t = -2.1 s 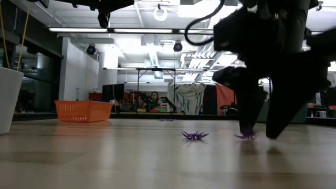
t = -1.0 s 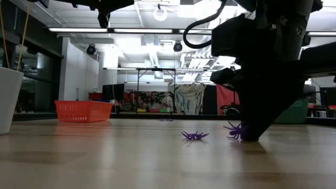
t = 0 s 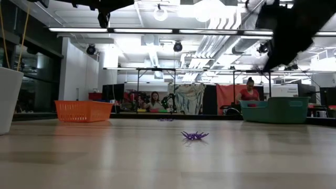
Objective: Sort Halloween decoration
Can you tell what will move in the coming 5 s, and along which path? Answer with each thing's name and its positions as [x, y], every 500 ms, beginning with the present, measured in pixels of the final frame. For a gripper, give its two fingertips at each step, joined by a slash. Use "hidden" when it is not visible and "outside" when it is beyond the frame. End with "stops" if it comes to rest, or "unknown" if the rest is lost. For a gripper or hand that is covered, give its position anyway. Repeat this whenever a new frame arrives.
purple toy spider: [260, 71] [201, 5] hidden hidden hidden hidden hidden hidden hidden hidden hidden
robot's left gripper: [134, 2]/[134, 2] outside outside outside [133, 4]/[133, 4] [132, 9]/[132, 9] [132, 10]/[132, 10] [132, 10]/[132, 10] outside outside outside
robot's right gripper: [261, 77]/[261, 77] [201, 8]/[201, 8] [185, 3]/[185, 3] [185, 0]/[185, 0] outside outside outside outside outside [176, 6]/[176, 8] outside

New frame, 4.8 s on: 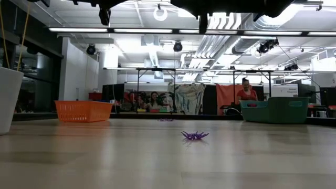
purple toy spider: [168, 120] [168, 120] [168, 120] [168, 120] [168, 120] [170, 120] [183, 121] [195, 122] [196, 124] stops
robot's left gripper: outside outside outside outside outside outside [133, 2]/[133, 2] stops
robot's right gripper: [170, 1]/[170, 1] outside outside [166, 58]/[166, 58] [173, 110]/[173, 110] [168, 115]/[168, 115] [181, 121]/[181, 121] [199, 122]/[199, 122] [198, 122]/[198, 122] [229, 102]/[229, 102] [194, 92]/[195, 93]

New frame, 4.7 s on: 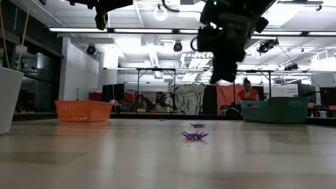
purple toy spider: [198, 125] [198, 125] [197, 125] [196, 122] [203, 101] [213, 66] [203, 43] [193, 20] hidden hidden hidden
robot's left gripper: [133, 3]/[133, 3] [133, 3]/[133, 3] [132, 3]/[132, 3] [132, 3]/[132, 3] [132, 7]/[132, 7] [131, 8]/[131, 8] [133, 11]/[133, 11] stops
robot's right gripper: [212, 85]/[212, 85] [194, 104]/[193, 106] [201, 126]/[196, 125] [197, 127]/[196, 127] [199, 98]/[199, 98] [214, 61]/[214, 61] [193, 14]/[193, 14] [193, 13]/[193, 13] outside outside outside

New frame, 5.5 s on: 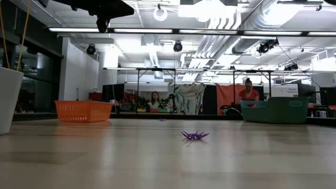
robot's left gripper: [134, 12]/[134, 12] [133, 12]/[133, 12] [134, 12]/[134, 12] [135, 5]/[135, 5] outside [136, 1]/[136, 1] outside outside outside [134, 3]/[134, 3] [150, 46]/[150, 46]
robot's right gripper: outside outside [190, 33]/[191, 36] [171, 5]/[171, 5] [170, 2]/[170, 2] [170, 4]/[170, 4] [169, 55]/[169, 55] [165, 109]/[165, 109] [155, 111]/[155, 111] [175, 110]/[175, 110] [203, 80]/[203, 80]

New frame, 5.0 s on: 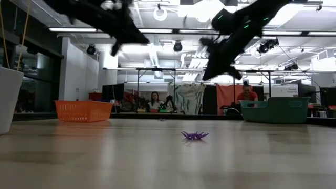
purple toy spider: [162, 120] [162, 120] [161, 120] [160, 120] [160, 120] [157, 120] [141, 122] stops
robot's left gripper: [147, 41]/[147, 41] [158, 105]/[158, 105] [159, 120]/[159, 120] [137, 123]/[137, 123] [159, 103]/[159, 103] [156, 119]/[156, 119] [141, 116]/[141, 116] [158, 71]/[158, 71] [145, 73]/[145, 73] [141, 102]/[145, 100] [136, 123]/[140, 123]
robot's right gripper: [202, 83]/[202, 83] [210, 61]/[210, 61] [209, 59]/[209, 59] stops

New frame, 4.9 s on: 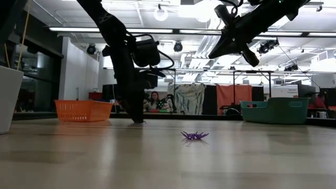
purple toy spider: [140, 122] [148, 129] [153, 134] stops
purple toy spider: [195, 136] [195, 136] [195, 136] [195, 136] [194, 135] [193, 133] [191, 131] [205, 114] [220, 83] [199, 31] [182, 2]
robot's left gripper: [136, 123]/[140, 123] [137, 109]/[137, 109] [141, 32]/[141, 32] [133, 9]/[133, 9] [128, 5]/[128, 5] [127, 8]/[127, 8] [126, 9]/[126, 9] [127, 9]/[127, 9] [128, 6]/[128, 6] outside outside
robot's right gripper: [208, 58]/[208, 58] [208, 58]/[208, 58] [191, 19]/[191, 19] [191, 23]/[189, 31] [221, 88]/[199, 95] [203, 132]/[188, 129] [195, 143]/[194, 142] [208, 121]/[208, 121] [231, 94]/[231, 94] [193, 39]/[193, 39] outside

